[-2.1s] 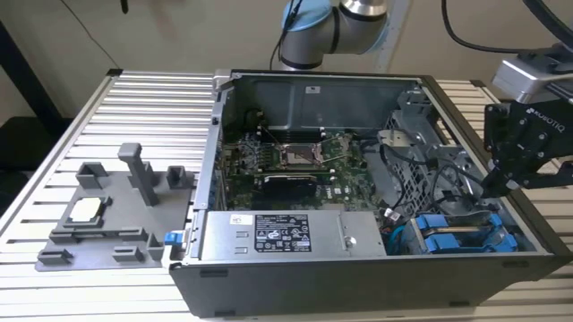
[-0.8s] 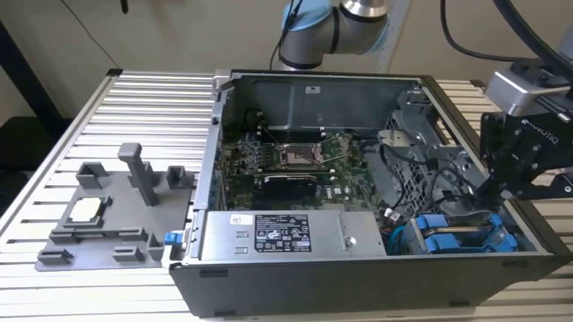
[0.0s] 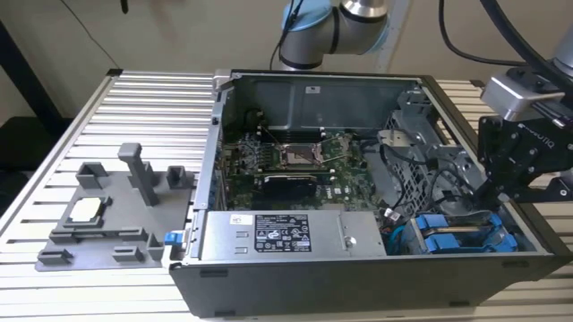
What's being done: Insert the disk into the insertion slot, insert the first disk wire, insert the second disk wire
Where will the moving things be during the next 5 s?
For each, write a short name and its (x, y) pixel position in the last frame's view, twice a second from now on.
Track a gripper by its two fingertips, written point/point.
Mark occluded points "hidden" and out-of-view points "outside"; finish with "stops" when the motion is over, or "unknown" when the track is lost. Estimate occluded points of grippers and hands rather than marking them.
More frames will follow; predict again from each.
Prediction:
gripper: (483, 200)/(488, 205) (483, 202)/(488, 208) (483, 203)/(487, 209) (482, 203)/(487, 209) (481, 205)/(485, 211) (478, 207)/(483, 213) (478, 208)/(482, 213) stops

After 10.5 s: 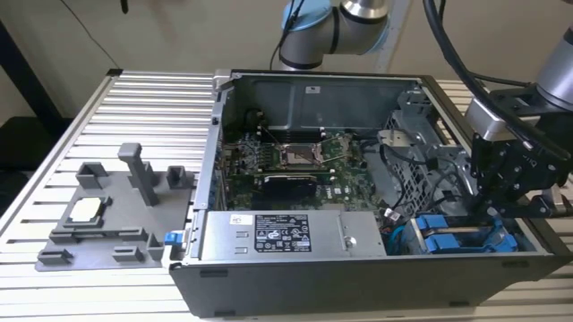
gripper: (475, 213)/(479, 219) (474, 215)/(478, 220) (475, 209)/(482, 220) (481, 202)/(489, 213) (488, 195)/(496, 206) (495, 188)/(503, 199) (496, 187)/(505, 198) (496, 187)/(505, 198) (496, 187)/(505, 198) (492, 182)/(501, 192) (487, 175)/(496, 185)

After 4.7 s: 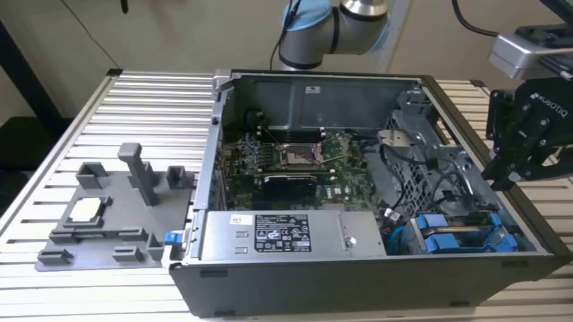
gripper: (490, 178)/(498, 189) (486, 173)/(494, 183) (483, 171)/(491, 180) (474, 171)/(482, 181) (458, 171)/(466, 181) (456, 168)/(463, 178) (459, 162)/(466, 172) (456, 159)/(463, 169) (447, 154)/(454, 163) (440, 150)/(446, 158) (434, 150)/(441, 158)

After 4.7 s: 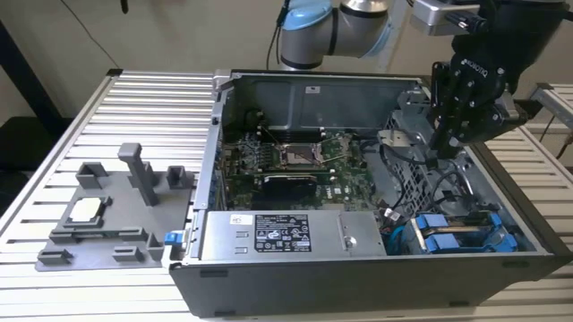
gripper: (437, 149)/(443, 158) (434, 151)/(441, 159) (434, 153)/(441, 162) (431, 156)/(438, 164) (428, 158)/(435, 167) (423, 160)/(429, 168) stops

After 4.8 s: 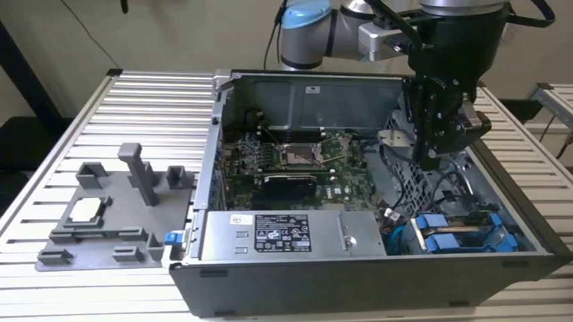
black disk power cable: (397, 166) (397, 166) (397, 165) (397, 165) (397, 165) (400, 166) (403, 167) (406, 170) (410, 172) (414, 174) (418, 177)
gripper: (421, 161)/(428, 169) (422, 161)/(429, 169) (422, 161)/(429, 169) (424, 163)/(427, 166) (424, 163)/(427, 166) (427, 167)/(430, 170) (434, 174)/(437, 178) (441, 182)/(444, 186) (448, 190)/(452, 194) (456, 198)/(460, 202) (465, 207)/(468, 211)

